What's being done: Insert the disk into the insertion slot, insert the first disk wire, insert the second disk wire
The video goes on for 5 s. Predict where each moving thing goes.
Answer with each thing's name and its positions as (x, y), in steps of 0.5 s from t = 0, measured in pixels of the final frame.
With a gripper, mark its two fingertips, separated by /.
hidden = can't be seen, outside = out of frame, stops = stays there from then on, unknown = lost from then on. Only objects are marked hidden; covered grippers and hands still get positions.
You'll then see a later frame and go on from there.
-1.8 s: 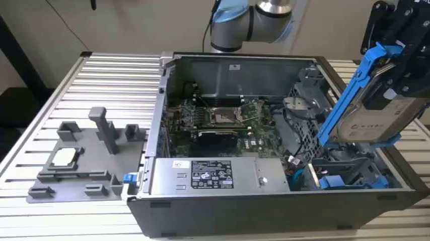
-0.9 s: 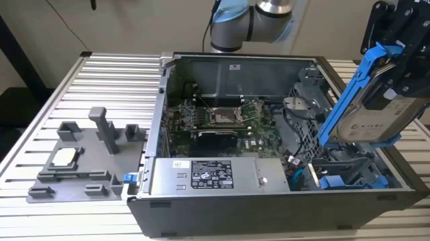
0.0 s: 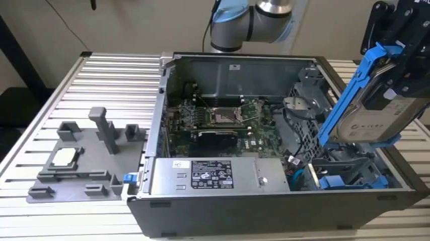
hard disk in blue caddy: (380, 100) (378, 103) (375, 106) (374, 107) (373, 108) (373, 111) (372, 115) (371, 119) (373, 124) stops
gripper: (362, 96)/(371, 109) (360, 98)/(369, 111) (357, 102)/(366, 114) (356, 102)/(365, 115) (356, 103)/(365, 115) (356, 106)/(365, 118) (354, 110)/(363, 122) (355, 114)/(363, 126) (356, 118)/(365, 130) stops

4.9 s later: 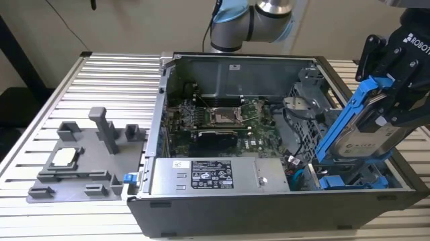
hard disk in blue caddy: (373, 125) (372, 126) (371, 127) (371, 129) (370, 132) (370, 134) (370, 137) (368, 139) (367, 141) (366, 143) (364, 145)
gripper: (356, 119)/(365, 131) (356, 119)/(365, 131) (356, 120)/(364, 132) (354, 124)/(363, 136) (355, 127)/(363, 139) (355, 129)/(363, 141) (354, 131)/(362, 143) (353, 132)/(361, 145) (352, 134)/(359, 147) (352, 135)/(360, 148) (350, 137)/(358, 150)

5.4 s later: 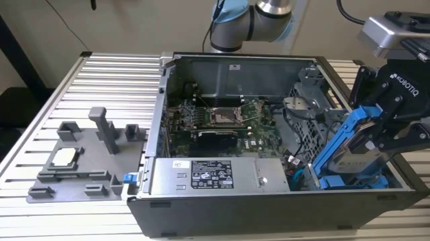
hard disk in blue caddy: (363, 147) (360, 151) (357, 154) (354, 156) (351, 159) (351, 159) (350, 161) (347, 167) (346, 167) (341, 174) (335, 181)
gripper: (348, 140)/(355, 152) (345, 143)/(353, 155) (342, 146)/(349, 158) (339, 149)/(346, 161) (338, 151)/(345, 163) (338, 151)/(345, 163) (337, 149)/(345, 164) (339, 146)/(348, 162) (342, 141)/(352, 158) (342, 140)/(353, 159) (341, 137)/(355, 161)

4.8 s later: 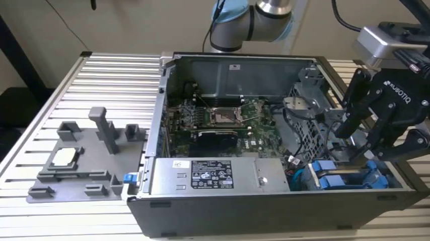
gripper: (341, 138)/(354, 160) (341, 137)/(356, 161) (343, 137)/(357, 161) (349, 137)/(363, 161) (355, 137)/(370, 160) (356, 137)/(371, 160) (358, 137)/(374, 160) (361, 137)/(378, 160) (367, 137)/(385, 160) (375, 136)/(394, 160) (380, 134)/(398, 156)

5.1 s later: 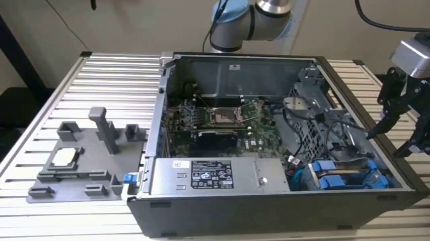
gripper: (380, 133)/(398, 155) (378, 126)/(396, 147) (373, 122)/(389, 142) (371, 122)/(389, 141) (368, 123)/(387, 142) (367, 123)/(386, 143) (367, 124)/(385, 143) (370, 129)/(380, 139) (373, 131)/(377, 136) (370, 132)/(373, 136) (362, 132)/(366, 136)

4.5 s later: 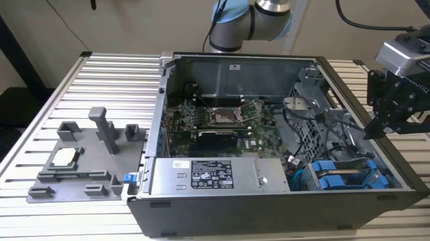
black disk wire: (341, 123) (339, 125) (336, 127) (335, 128) stops
gripper: (370, 132)/(373, 136) (362, 132)/(366, 136) (363, 136)/(367, 140) (364, 140)/(368, 145) (362, 143)/(366, 148) (362, 146)/(366, 150) (361, 148)/(365, 153) (361, 150)/(364, 154) (360, 151)/(363, 156) (359, 153)/(362, 158) (359, 155)/(362, 159)

